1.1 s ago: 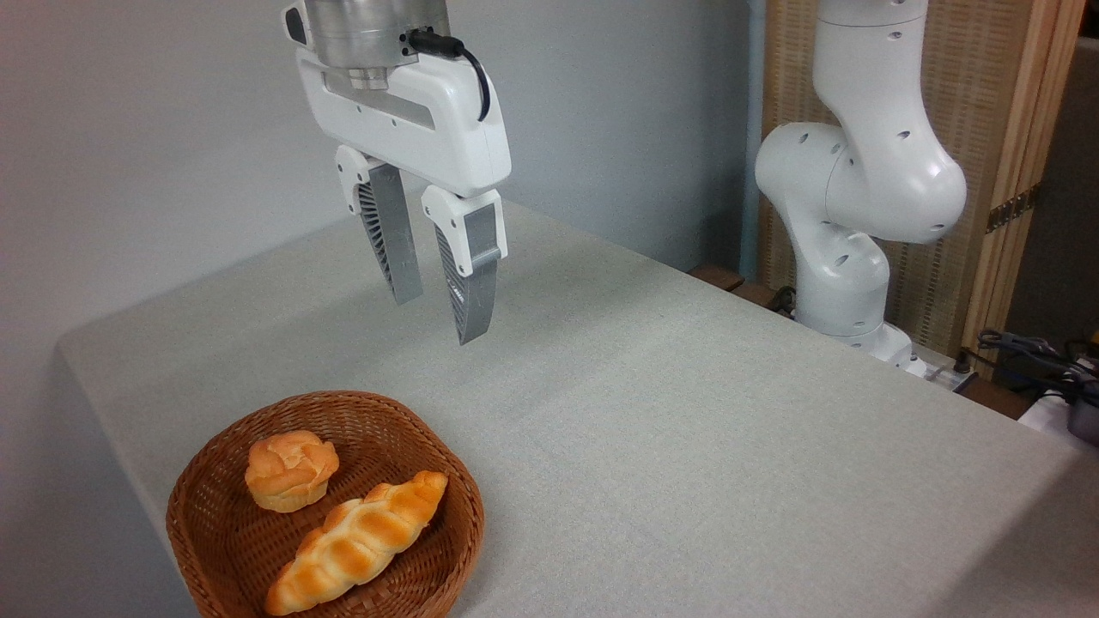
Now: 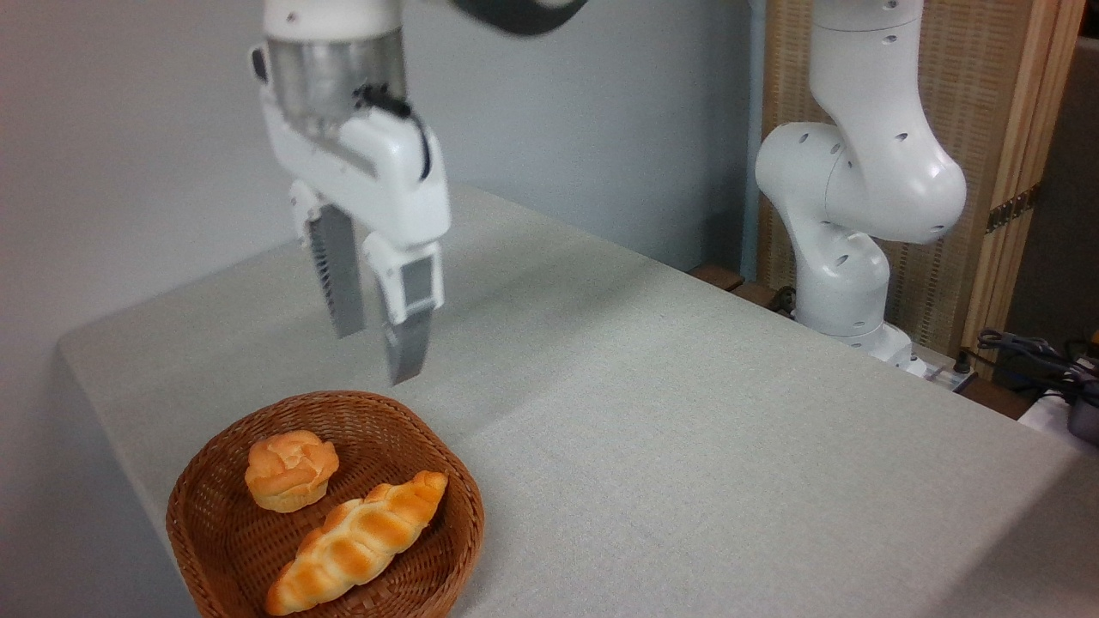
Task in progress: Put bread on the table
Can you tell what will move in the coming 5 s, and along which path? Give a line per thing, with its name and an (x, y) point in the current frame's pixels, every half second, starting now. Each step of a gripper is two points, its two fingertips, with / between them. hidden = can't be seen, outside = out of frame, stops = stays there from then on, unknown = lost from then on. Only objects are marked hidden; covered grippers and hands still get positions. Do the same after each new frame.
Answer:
round muffin-shaped bread: (290, 470) (290, 470) (290, 470) (290, 470) (290, 471) (290, 464) (306, 422) (359, 409) (421, 403) (483, 397) (488, 403)
robot gripper: (349, 335)/(405, 379) (323, 377)/(371, 420) (297, 419)/(337, 460) (282, 447)/(316, 487) (277, 452)/(307, 488) (283, 446)/(303, 467) (296, 402)/(318, 423) (343, 379)/(363, 403) (399, 361)/(415, 391) (455, 343)/(467, 378) (404, 294)/(445, 336)

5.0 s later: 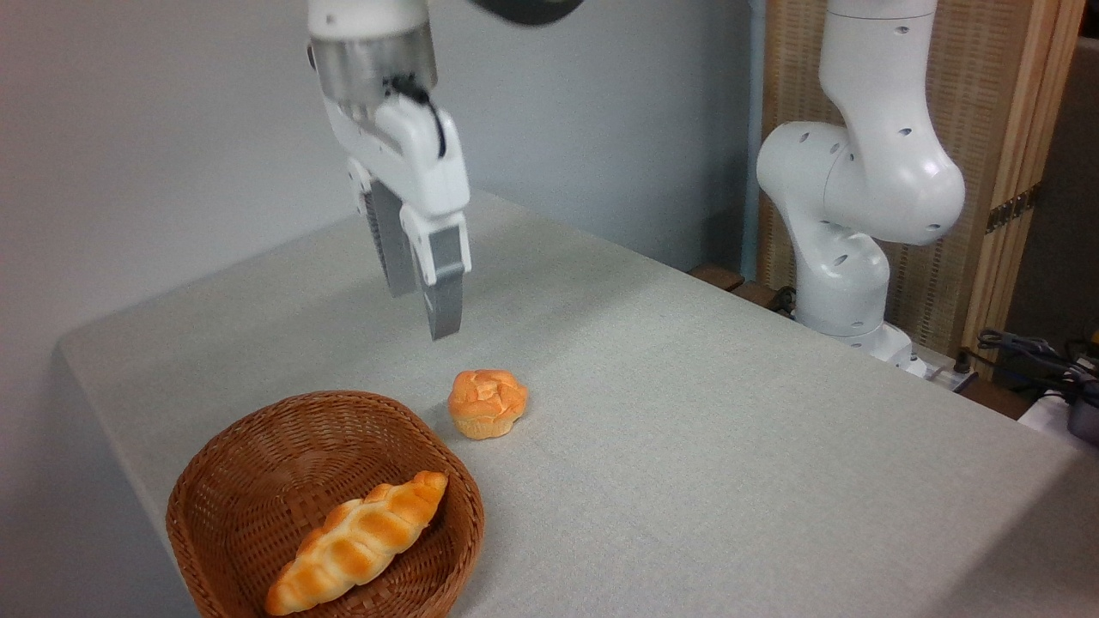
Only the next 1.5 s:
robot gripper: (404, 294)/(445, 336) (393, 261)/(452, 300) (395, 268)/(454, 306) (397, 275)/(457, 311)

